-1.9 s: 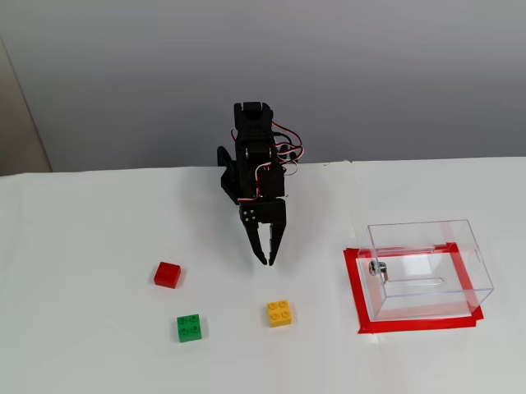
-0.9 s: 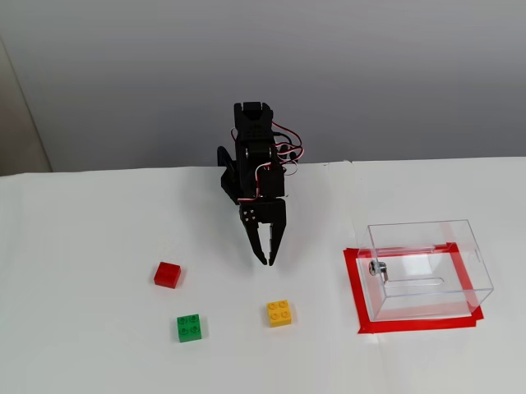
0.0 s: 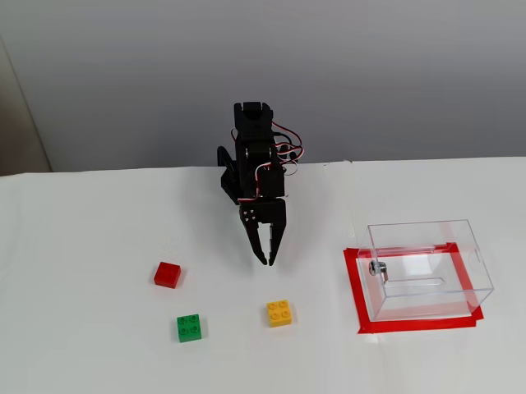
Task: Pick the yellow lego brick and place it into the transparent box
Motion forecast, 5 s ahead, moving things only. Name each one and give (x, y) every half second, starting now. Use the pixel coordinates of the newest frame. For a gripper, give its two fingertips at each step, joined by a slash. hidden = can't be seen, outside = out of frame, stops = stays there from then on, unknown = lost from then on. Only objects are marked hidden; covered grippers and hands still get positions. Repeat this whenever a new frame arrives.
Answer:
black robot gripper: (265, 263)/(271, 264) (265, 263)/(271, 264) (265, 263)/(271, 264) (268, 259)/(274, 259) (258, 261)/(277, 262) (238, 270)/(278, 271) (224, 280)/(281, 281) (235, 299)/(291, 295) (247, 317)/(300, 309) (244, 317)/(297, 309) (242, 318)/(295, 309)

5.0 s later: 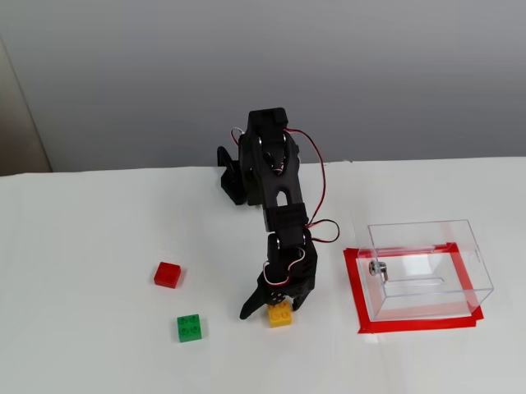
yellow lego brick: (279, 313) (286, 313) (321, 295) (382, 261) (431, 241) (441, 251) (432, 268) (423, 285) stops
black robot gripper: (242, 318)/(295, 309) (265, 317)/(298, 309) (305, 302)/(330, 288) (369, 273)/(387, 250) (421, 256)/(432, 229) (434, 262)/(445, 234) (431, 266)/(446, 237) (428, 269)/(446, 239) (380, 263)/(394, 244) (321, 255)/(329, 250) (282, 254)/(288, 256)

